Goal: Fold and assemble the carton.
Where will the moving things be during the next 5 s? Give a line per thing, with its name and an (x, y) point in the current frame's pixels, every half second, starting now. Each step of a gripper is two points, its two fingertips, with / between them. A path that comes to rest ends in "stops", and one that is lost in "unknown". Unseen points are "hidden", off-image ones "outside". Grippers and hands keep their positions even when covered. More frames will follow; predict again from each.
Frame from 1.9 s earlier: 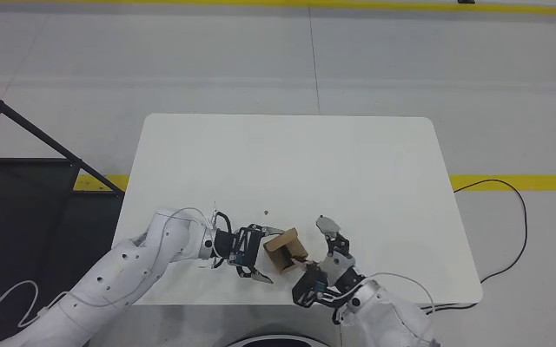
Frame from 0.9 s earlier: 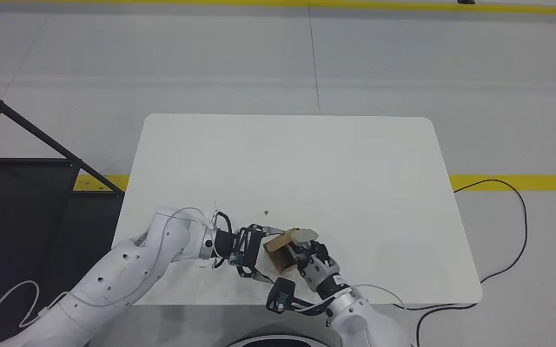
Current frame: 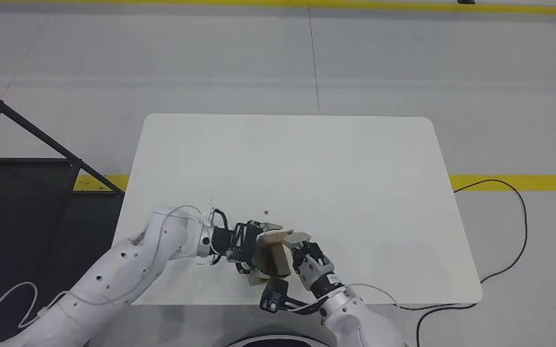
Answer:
small brown cardboard carton: (274, 255) (276, 241) (278, 229) (275, 229) (273, 229) (272, 230) (271, 231) (270, 231) (272, 235) (274, 238) (276, 238)
robot's left gripper: (281, 221)/(270, 282) (268, 210)/(263, 274) (259, 211)/(255, 272) (260, 204)/(257, 264) (252, 201)/(248, 262) (239, 190)/(240, 249) (239, 184)/(241, 243) (241, 181)/(247, 236) (244, 180)/(251, 234) (248, 181)/(255, 234) (257, 185)/(266, 235)
robot's right gripper: (288, 234)/(288, 233) (302, 224)/(302, 224) (303, 215)/(303, 215) (290, 213)/(291, 213) (290, 213)/(291, 213) (290, 216)/(290, 216) (283, 222)/(283, 222) (281, 226)/(281, 225) (284, 234)/(288, 226) (281, 243)/(292, 226) (288, 266)/(321, 222)

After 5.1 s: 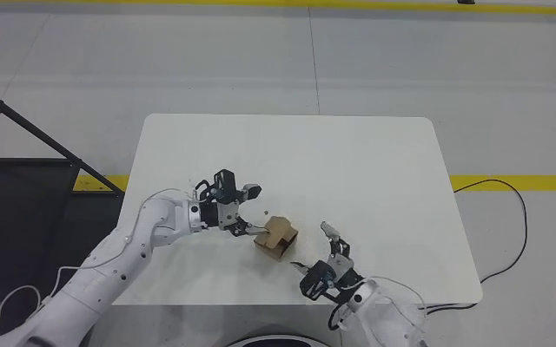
robot's left gripper: (258, 185)/(267, 235) (260, 185)/(269, 236) (260, 186)/(268, 238) (262, 187)/(271, 239) (265, 188)/(274, 239) (267, 189)/(275, 239) (268, 189)/(276, 240) (270, 191)/(277, 241) (266, 189)/(274, 239) (261, 190)/(270, 238) (261, 191)/(269, 238)
robot's right gripper: (291, 265)/(327, 221) (290, 249)/(327, 209) (290, 240)/(328, 200) (297, 235)/(340, 196) (291, 239)/(332, 197) (286, 240)/(325, 197) stops

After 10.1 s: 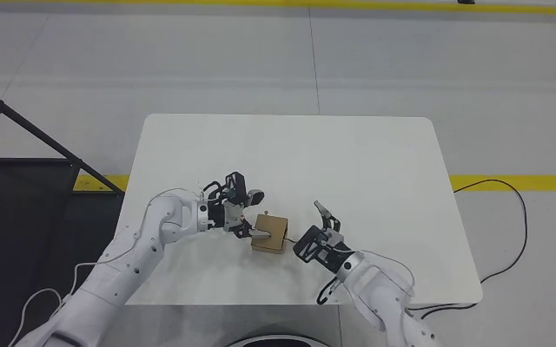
robot's left gripper: (261, 192)/(270, 239) (262, 193)/(270, 239) (262, 193)/(270, 239) (262, 192)/(270, 238) (263, 192)/(271, 238) (258, 185)/(268, 232) (254, 185)/(264, 233) (244, 182)/(255, 231) (234, 201)/(243, 251) (240, 201)/(253, 250) (232, 200)/(245, 249)
robot's right gripper: (283, 242)/(319, 200) (285, 240)/(324, 199) (279, 243)/(316, 200) (279, 245)/(313, 201) (280, 245)/(313, 201) (279, 241)/(315, 197) (276, 241)/(310, 196) (270, 261)/(309, 217) (268, 259)/(309, 217) (274, 266)/(314, 225) (274, 263)/(313, 223)

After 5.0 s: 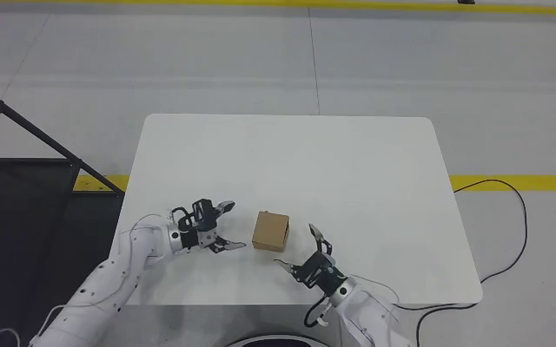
small brown cardboard carton: (271, 232) (275, 232) (284, 234) (288, 235) (288, 235) (289, 234) (290, 232) (293, 229) (295, 228) (298, 224) (300, 217)
robot's left gripper: (232, 200)/(245, 249) (242, 197)/(257, 245) (256, 201)/(268, 251) (266, 204)/(277, 255) (240, 191)/(258, 240) (236, 192)/(255, 241) (236, 192)/(254, 241) (237, 191)/(255, 240) (235, 191)/(253, 241) (235, 191)/(253, 241) (221, 188)/(239, 238)
robot's right gripper: (274, 263)/(313, 223) (275, 264)/(313, 225) (279, 266)/(319, 231) (276, 267)/(317, 232) (272, 261)/(313, 228) (268, 256)/(311, 226) (274, 246)/(308, 225) (277, 245)/(309, 224) (281, 245)/(313, 223) (281, 245)/(313, 223) (286, 239)/(320, 213)

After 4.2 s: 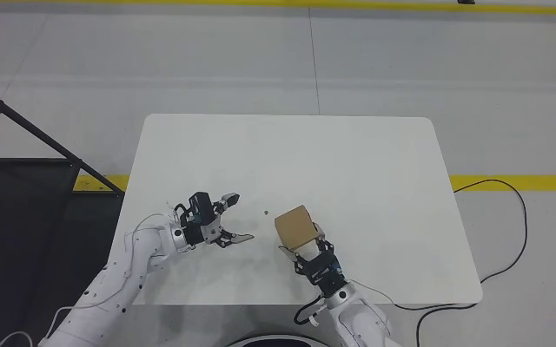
small brown cardboard carton: (296, 228) (299, 221) (301, 214) (303, 207) (312, 213) (321, 219) (319, 215) (314, 209) (310, 204) (310, 211) (313, 223)
robot's left gripper: (235, 191)/(253, 241) (233, 191)/(251, 240) (215, 188)/(232, 239) (210, 187)/(225, 241) stops
robot's right gripper: (281, 245)/(313, 223) (281, 242)/(315, 220) (285, 237)/(318, 208) (299, 230)/(317, 197) (322, 228)/(315, 191) (335, 252)/(327, 199) (328, 236)/(341, 185) (289, 235)/(337, 195) (284, 227)/(338, 197) (293, 227)/(338, 187) (314, 274)/(336, 213)

